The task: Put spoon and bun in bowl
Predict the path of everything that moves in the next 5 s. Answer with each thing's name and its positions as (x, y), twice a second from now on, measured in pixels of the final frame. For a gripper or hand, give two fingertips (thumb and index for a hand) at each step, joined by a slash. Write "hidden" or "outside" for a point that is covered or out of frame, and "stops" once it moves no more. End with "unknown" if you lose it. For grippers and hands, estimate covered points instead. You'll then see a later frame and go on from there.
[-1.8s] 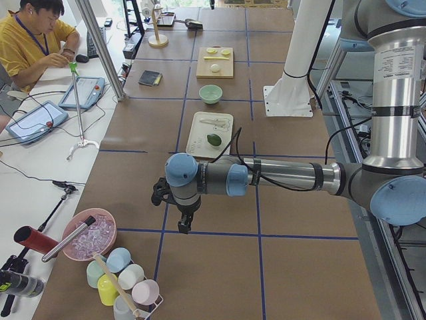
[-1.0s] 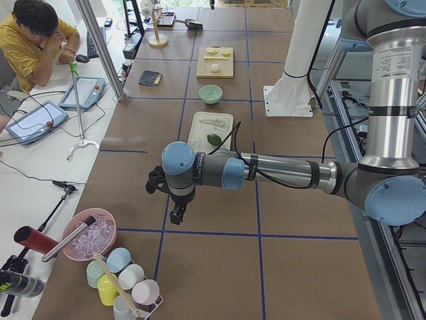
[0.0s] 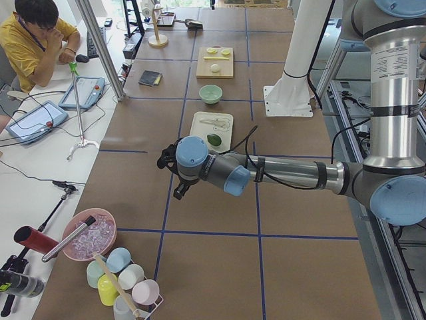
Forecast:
white spoon: (214, 122) (214, 122) (214, 122) (214, 122) (214, 122) (214, 122) (214, 113) (215, 105) (213, 97) (210, 91) (208, 91)
robot's left gripper: (192, 166)/(204, 149) (201, 133)/(209, 118) (205, 123)/(210, 110) (203, 124)/(209, 114) (200, 125)/(205, 116) (202, 124)/(206, 119) (205, 123)/(207, 119) (207, 113)/(208, 111) (205, 89)/(207, 87) (205, 88)/(207, 84) (200, 89)/(206, 80)

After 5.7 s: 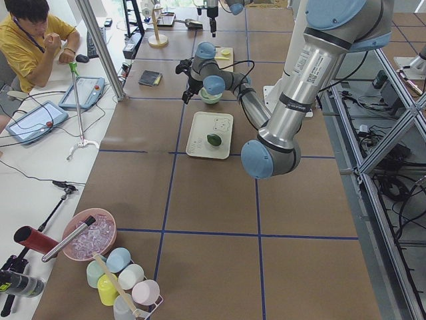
human hand on the left: (48, 37)/(52, 34) (47, 33)/(51, 29) (46, 30)/(50, 25) (45, 30)/(49, 25) (43, 34)/(46, 29) (41, 37)/(44, 33) outside outside outside outside outside
robot's left gripper: (187, 102)/(196, 94) (184, 111)/(194, 102) (183, 113)/(193, 104) (183, 113)/(193, 104) (184, 113)/(194, 103) (184, 113)/(194, 104) (184, 114)/(194, 104) (185, 116)/(196, 106) (187, 118)/(197, 108) (187, 119)/(198, 108) (182, 135)/(194, 123)
robot's right gripper: (215, 37)/(213, 33) (217, 56)/(216, 51) (216, 66)/(215, 60) (216, 69)/(216, 61) (218, 72)/(217, 64) (218, 71)/(218, 68) (217, 69)/(217, 68) (213, 71)/(213, 70) (211, 83)/(211, 81) (211, 88)/(213, 83) (211, 72)/(215, 66)

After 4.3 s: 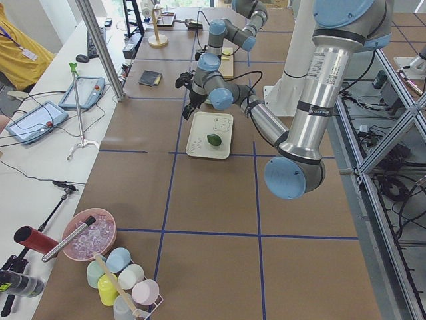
robot's left gripper: (187, 119)/(197, 108) (186, 125)/(197, 114) (181, 153)/(194, 140) (179, 175)/(193, 159) (179, 201)/(192, 182) (191, 224)/(200, 201) (194, 231)/(202, 208) (189, 235)/(198, 212) (192, 236)/(199, 212) (201, 238)/(206, 214) (200, 237)/(205, 213)
robot's right gripper: (211, 88)/(213, 84) (210, 82)/(213, 76) (214, 56)/(216, 50) (215, 30)/(214, 24) (216, 14)/(214, 9) (214, 9)/(211, 5) stops

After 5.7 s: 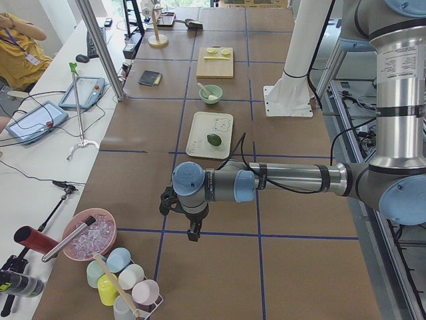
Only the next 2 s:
human hand on the left: outside outside (20, 45)/(25, 48) (21, 54)/(24, 59) (21, 64)/(24, 69)
human hand on the right: (1, 18)/(0, 23) (7, 26)/(6, 31) (12, 34)/(10, 40) (12, 44)/(10, 49) (13, 53)/(9, 58)

